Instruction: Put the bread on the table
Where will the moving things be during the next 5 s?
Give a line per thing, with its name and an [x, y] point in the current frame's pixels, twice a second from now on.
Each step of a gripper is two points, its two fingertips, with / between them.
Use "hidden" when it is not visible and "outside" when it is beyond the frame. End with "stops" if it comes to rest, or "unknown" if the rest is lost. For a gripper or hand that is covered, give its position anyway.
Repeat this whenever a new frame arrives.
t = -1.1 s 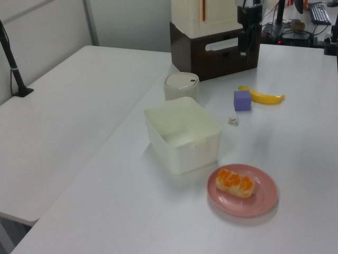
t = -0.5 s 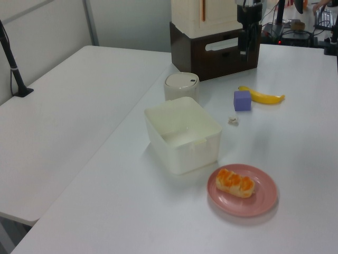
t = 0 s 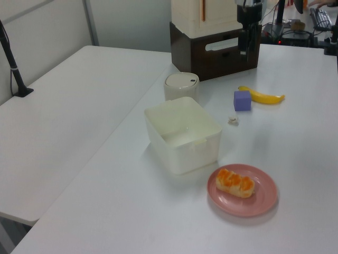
bread roll with orange topping: [235, 184] [235, 184] [235, 184] [235, 184] [235, 184] [235, 184] [235, 183] [236, 182] [241, 158] [247, 126] [255, 142]
gripper: [252, 50]/[245, 60] [251, 51]/[245, 61] [247, 62]/[242, 73] [243, 79]/[241, 92] [240, 118]/[236, 136] [236, 154]/[231, 175] [238, 167]/[234, 187] [237, 178]/[236, 181] [245, 147]/[245, 149] [248, 120]/[248, 123] [245, 107]/[244, 123]

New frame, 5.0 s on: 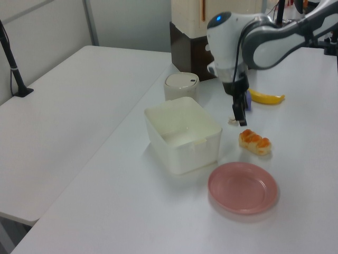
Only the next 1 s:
gripper: [246, 109]/[244, 124] [244, 65]/[241, 77] [250, 46]/[245, 58]

